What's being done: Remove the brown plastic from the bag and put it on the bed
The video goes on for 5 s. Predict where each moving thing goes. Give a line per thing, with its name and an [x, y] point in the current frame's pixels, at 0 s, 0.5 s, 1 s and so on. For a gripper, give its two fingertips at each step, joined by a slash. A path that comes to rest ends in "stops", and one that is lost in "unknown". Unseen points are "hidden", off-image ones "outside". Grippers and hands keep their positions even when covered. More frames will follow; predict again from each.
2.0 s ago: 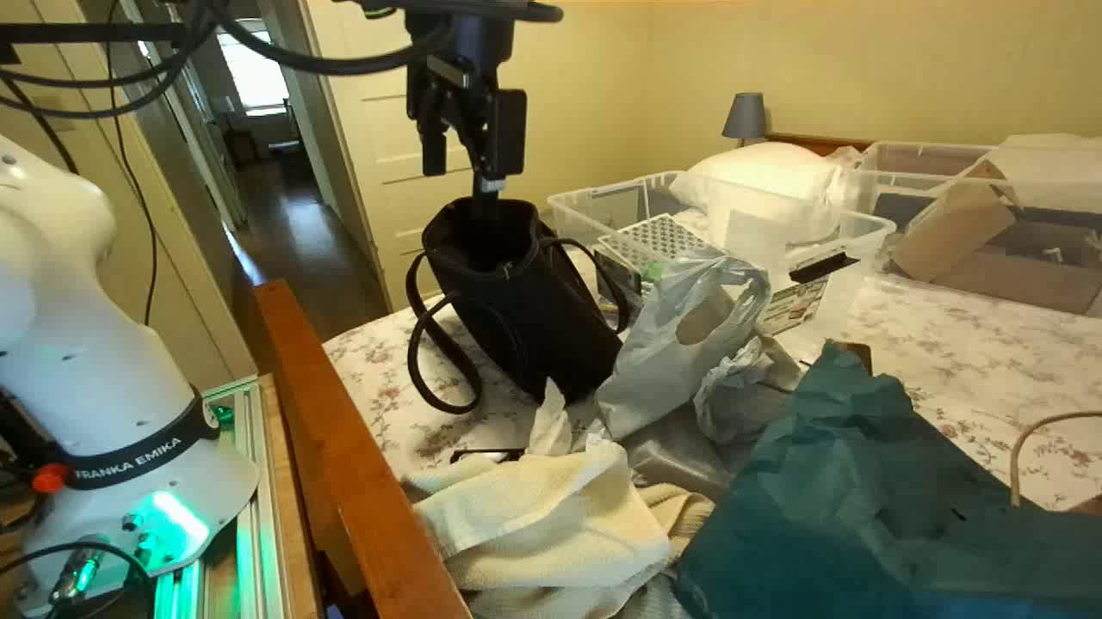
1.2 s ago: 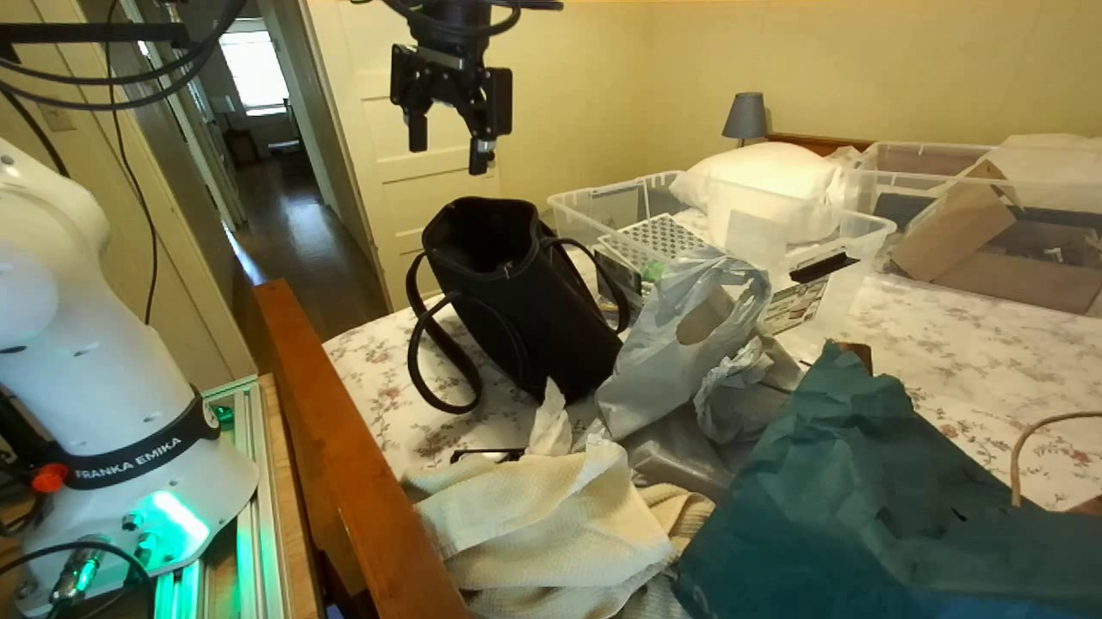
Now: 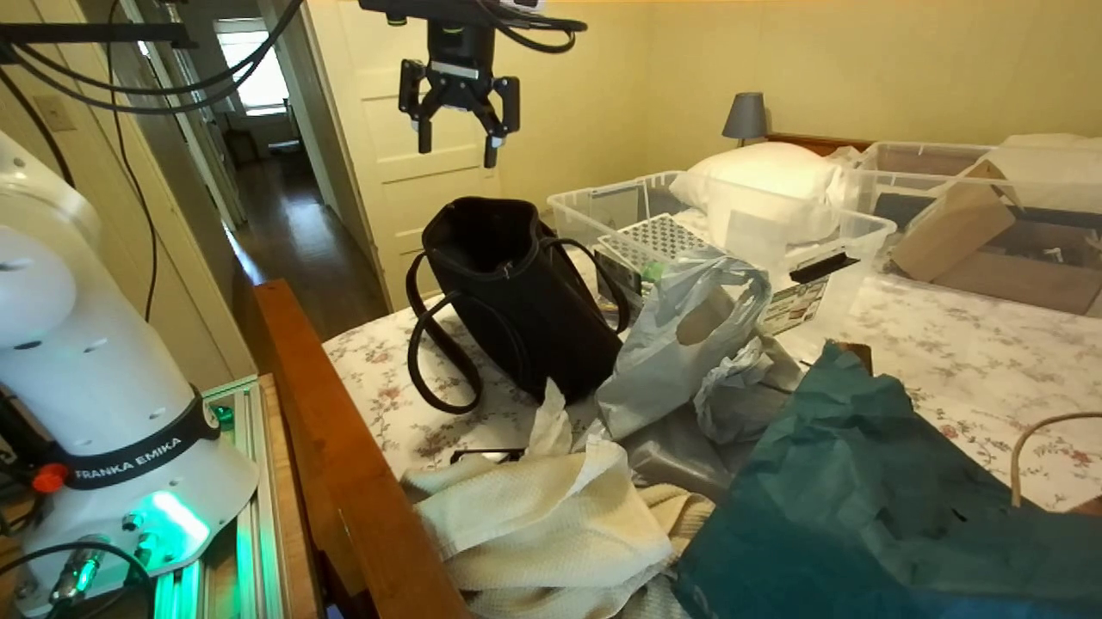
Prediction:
gripper: [490, 167]/[430, 155] [497, 154]/[449, 141] [510, 144]/[478, 130] [514, 146]/[485, 131] [511, 147]/[482, 133] [466, 179]/[436, 166] [454, 204]/[426, 188] [454, 221]/[427, 203] [452, 223]/[426, 205] [460, 242]/[437, 221] [469, 253]/[448, 231]

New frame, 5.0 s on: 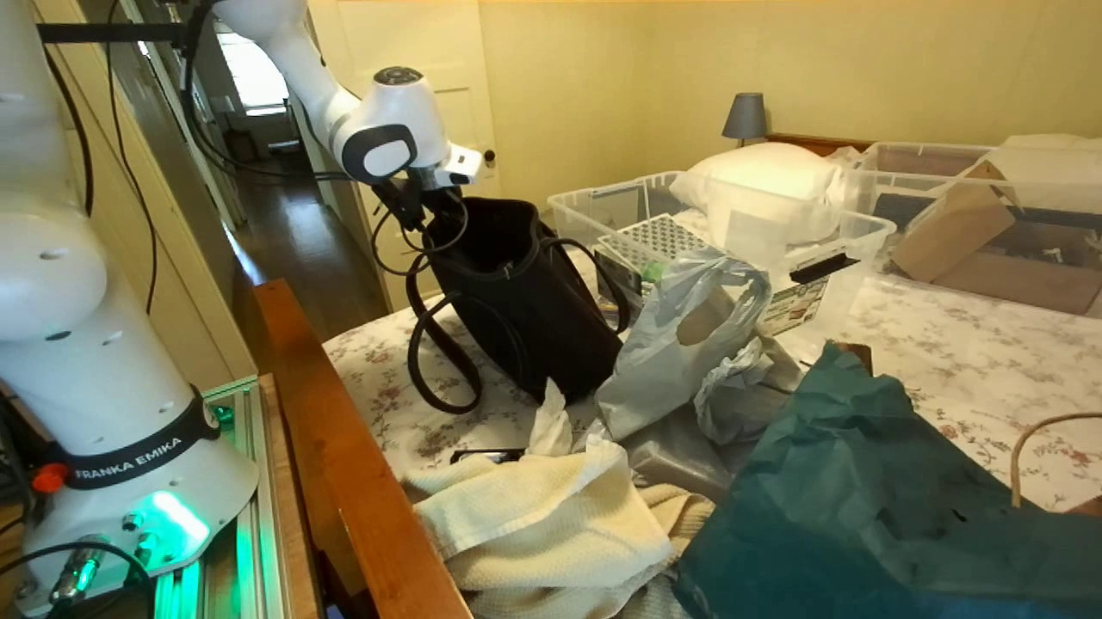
gripper: [469, 253]/[448, 231] [471, 255]/[450, 233] [491, 256]/[470, 235] [514, 263]/[493, 246] [501, 271]/[478, 254] [506, 271]/[484, 256] [516, 274]/[496, 262] [519, 278]/[511, 273] [517, 276]/[516, 276] [509, 272]/[509, 271] [507, 258]/[507, 258]

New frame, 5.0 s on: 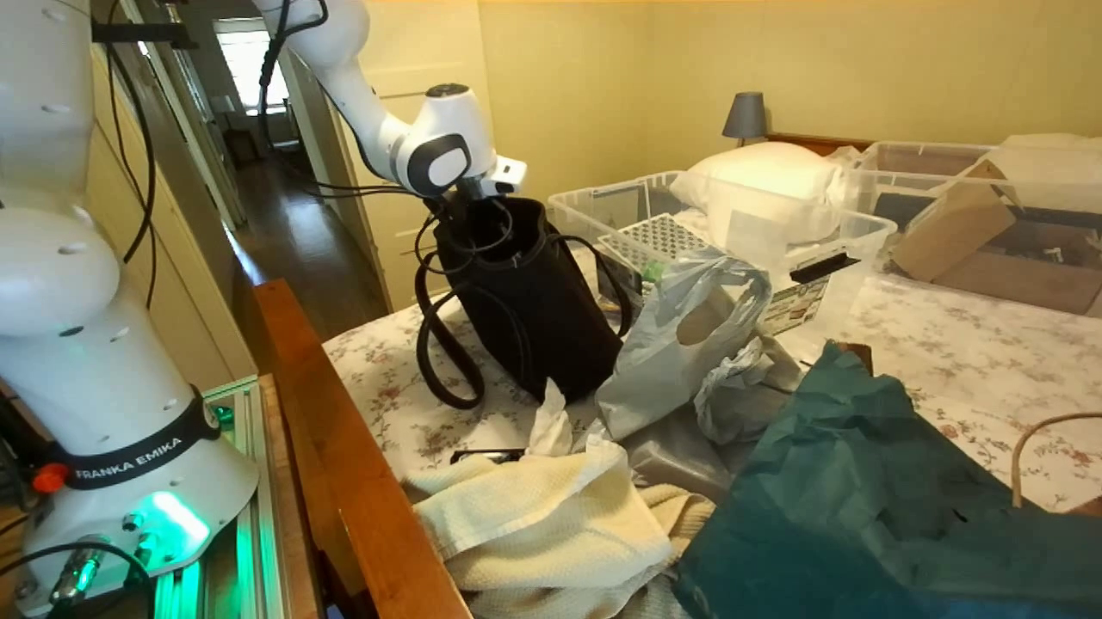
brown and clear plastic wrapper: hidden [499, 268] [494, 260] [487, 249] [479, 238] [470, 228] [446, 218] [422, 208] [393, 205] [370, 210] [386, 282]
gripper: [507, 258]/[507, 258] [492, 248]/[491, 247] [485, 241]/[485, 241] [477, 229]/[476, 229] [464, 212]/[464, 212] [450, 192]/[450, 191] [422, 179]/[421, 179] [386, 164]/[385, 164] [352, 155]/[351, 155] [331, 157]/[331, 157] [349, 186]/[348, 185]

